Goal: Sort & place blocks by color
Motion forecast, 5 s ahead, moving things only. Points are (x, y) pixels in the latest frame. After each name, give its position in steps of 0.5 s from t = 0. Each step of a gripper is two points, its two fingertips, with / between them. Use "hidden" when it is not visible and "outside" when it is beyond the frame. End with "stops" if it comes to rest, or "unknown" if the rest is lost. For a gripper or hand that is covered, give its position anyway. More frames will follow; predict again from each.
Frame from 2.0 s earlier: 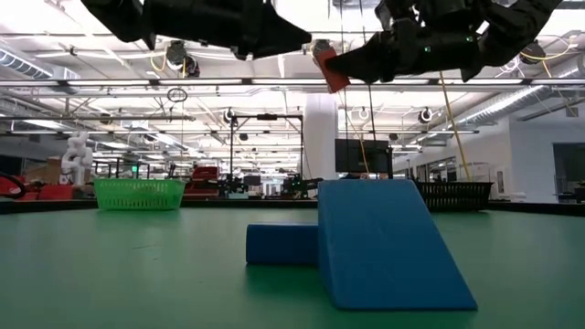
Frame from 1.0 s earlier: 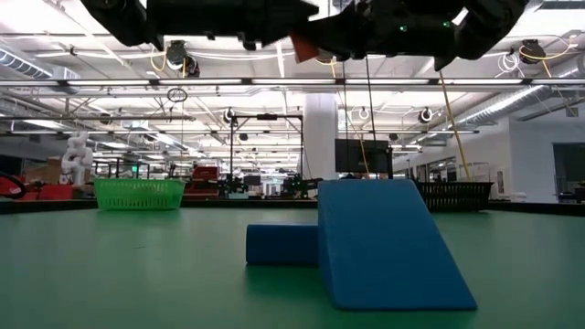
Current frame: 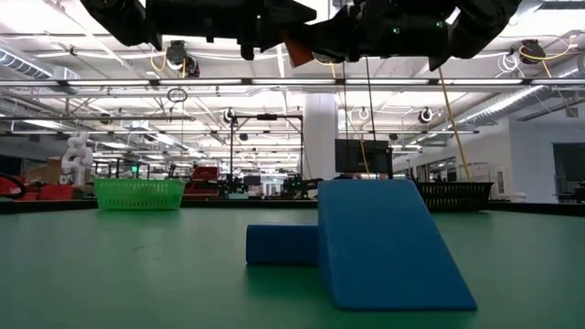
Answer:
red block: (297, 47) (296, 49) (296, 58) (199, 14) hidden hidden hidden hidden hidden hidden hidden
blue wedge block: (388, 247) (388, 247) (388, 247) (388, 247) (388, 247) (388, 247) (388, 247) (387, 243) (386, 242) (374, 249) (336, 254)
robot's left gripper: (307, 27)/(314, 14) (307, 26)/(312, 18) (310, 38)/(314, 25) outside outside outside outside outside outside outside outside
robot's right gripper: (294, 31)/(293, 32) (297, 36)/(296, 40) (346, 57)/(346, 76) outside/(357, 40) outside/(346, 41) (364, 44)/(353, 100) (367, 46)/(351, 97) (378, 124)/(345, 156) (411, 189)/(373, 193) (425, 212)/(382, 215) (346, 251)/(332, 242)

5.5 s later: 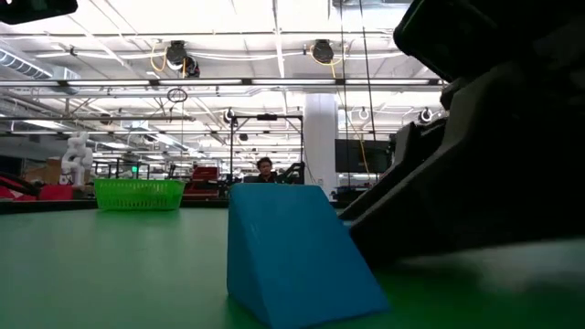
blue rectangular block: (311, 243) (401, 53) hidden hidden hidden hidden hidden hidden hidden hidden hidden
blue wedge block: (298, 259) (299, 253) (299, 251) (299, 251) (299, 251) (299, 251) (299, 251) (299, 251) (299, 251) (307, 253) (310, 252)
robot's left gripper: outside outside outside outside outside outside (200, 72)/outside (251, 84)/(171, 58) (282, 52)/(190, 32) (322, 180)/(198, 193) (380, 225)/(268, 264)
robot's right gripper: (348, 235)/(341, 232) (402, 46)/(395, 64) outside outside outside outside outside outside outside outside outside

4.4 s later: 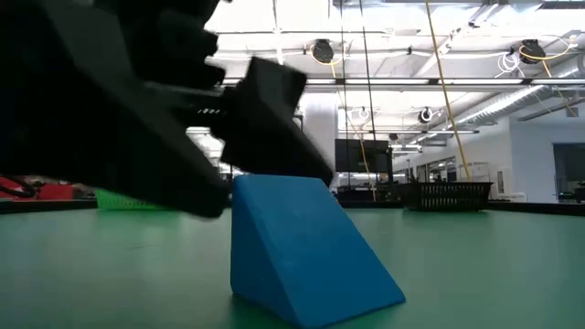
blue wedge block: (307, 253) (307, 253) (324, 248) hidden hidden hidden hidden hidden hidden hidden (424, 29)
robot's left gripper: (316, 172)/(210, 190) (359, 222)/(230, 260) (364, 248)/(319, 256) (385, 224)/(378, 225) (387, 0)/outside outside outside outside outside outside outside/(359, 2)
robot's right gripper: outside outside outside outside outside outside outside outside outside/(334, 9) outside/(335, 6) (376, 25)/(378, 43)

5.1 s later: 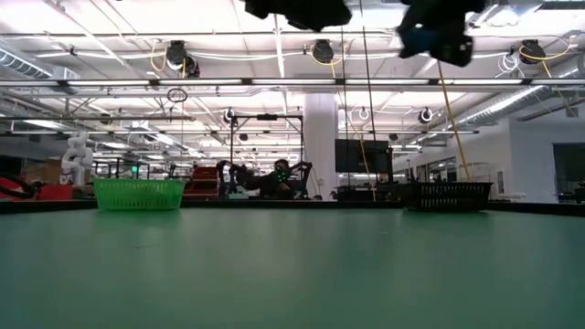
blue wedge block: (424, 29) (512, 13) hidden hidden hidden hidden hidden hidden hidden hidden hidden
robot's left gripper: (325, 4)/(349, 10) outside (204, 6)/outside (179, 12)/(187, 1) (179, 12)/(186, 2) (179, 13)/(186, 1) (146, 38)/(155, 27) (113, 40)/(120, 26) (100, 53)/(106, 38) (135, 42)/(132, 19) (147, 15)/outside
robot's right gripper: (395, 32)/(398, 49) outside outside outside outside outside (504, 16)/(477, 52) (415, 85)/(412, 94) (405, 111)/(397, 127) (407, 108)/(400, 125) (405, 114)/(399, 128)

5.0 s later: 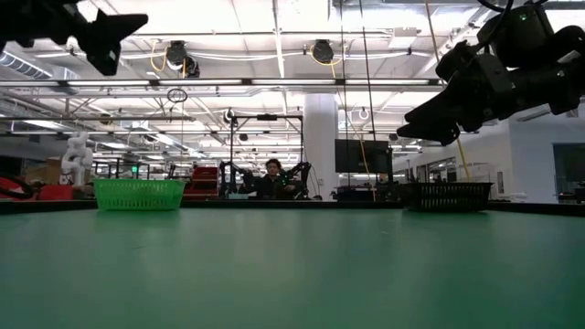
robot's left gripper: (147, 15)/outside (141, 47)/(117, 17) (141, 57)/(118, 29) stops
robot's right gripper: (405, 114)/(399, 128) (408, 118)/(402, 131) (420, 125)/(412, 138) stops

